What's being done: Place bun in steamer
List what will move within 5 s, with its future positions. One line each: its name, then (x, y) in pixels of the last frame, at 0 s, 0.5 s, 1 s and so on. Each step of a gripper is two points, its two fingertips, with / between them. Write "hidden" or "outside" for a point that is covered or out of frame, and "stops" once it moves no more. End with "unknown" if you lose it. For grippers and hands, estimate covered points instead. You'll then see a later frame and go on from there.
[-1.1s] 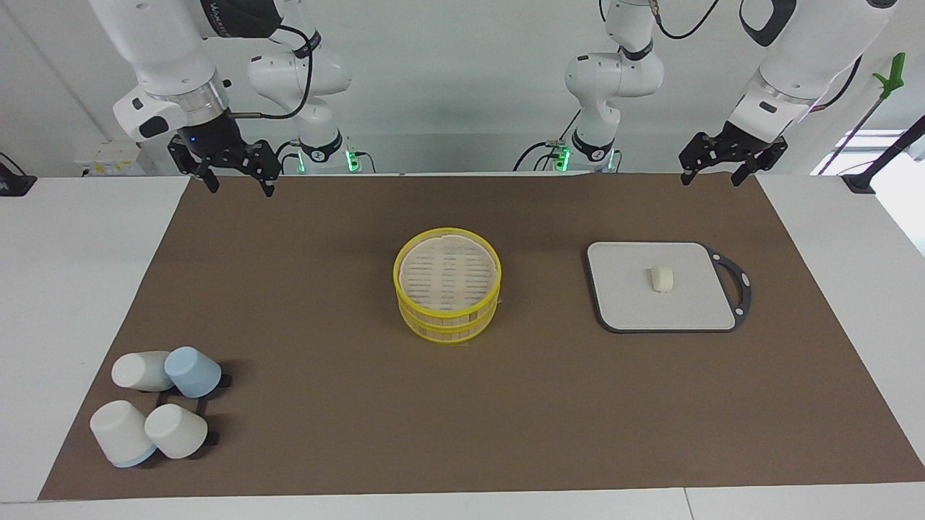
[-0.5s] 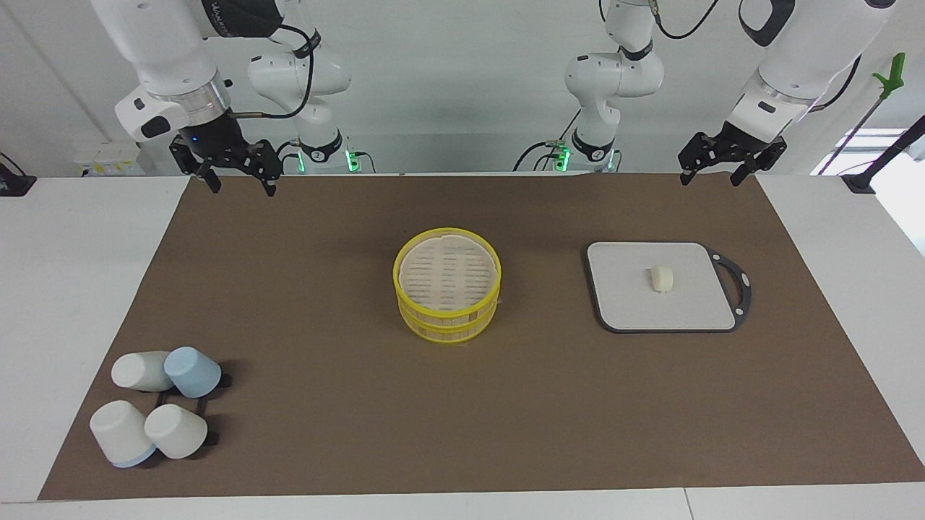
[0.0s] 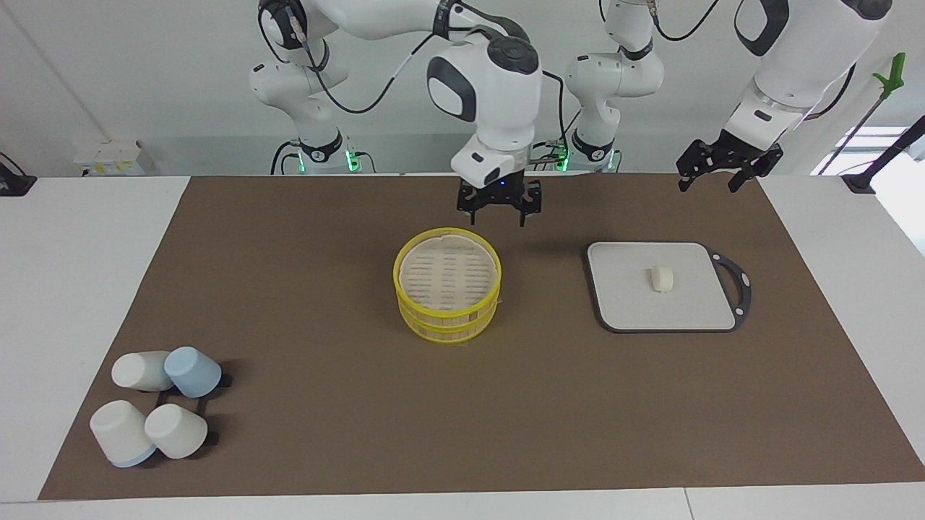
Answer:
yellow-rimmed steamer lid: (448, 276) (448, 276) (448, 276) (427, 273) (347, 260) (245, 245) (231, 240) (232, 241) (242, 244) (371, 238) (448, 283)
small white bun: (662, 279) (662, 279) (662, 279) (662, 279) (650, 278) (593, 271) (473, 278) (452, 288) (452, 289) (452, 289) hidden
robot's left gripper: (685, 188)/(732, 188) (663, 241)/(702, 244) (643, 272)/(681, 278) (647, 279)/(672, 283) (651, 278)/(666, 280) (558, 272)/(574, 270) (442, 276)/(457, 275) (441, 297)/(460, 295) (454, 288)/(493, 283) (580, 248)/(623, 239) (680, 215)/(724, 212)
robot's right gripper: (471, 223)/(516, 225) (479, 267)/(521, 267) (479, 270)/(513, 269) (492, 269)/(496, 269) (394, 247)/(399, 246) (290, 226)/(295, 225) (294, 225)/(299, 224) (296, 226)/(301, 225) (302, 227)/(306, 226) (425, 226)/(430, 225) (497, 274)/(501, 273)

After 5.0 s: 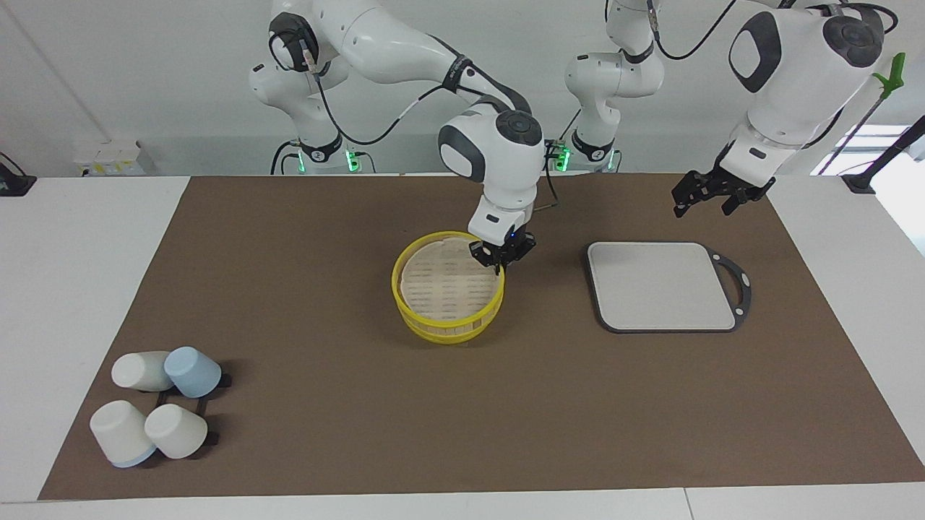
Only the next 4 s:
robot's left gripper: (680, 215)/(724, 212) (682, 187)/(728, 187) (684, 180)/(731, 181) (689, 179)/(735, 179) stops
robot's right gripper: (497, 274)/(501, 273) (488, 273)/(492, 273) (495, 275)/(499, 274) (494, 273)/(498, 272) (490, 273)/(504, 272) (439, 255)/(486, 255) (288, 196)/(340, 201) (252, 196)/(304, 200) (234, 191)/(287, 195)

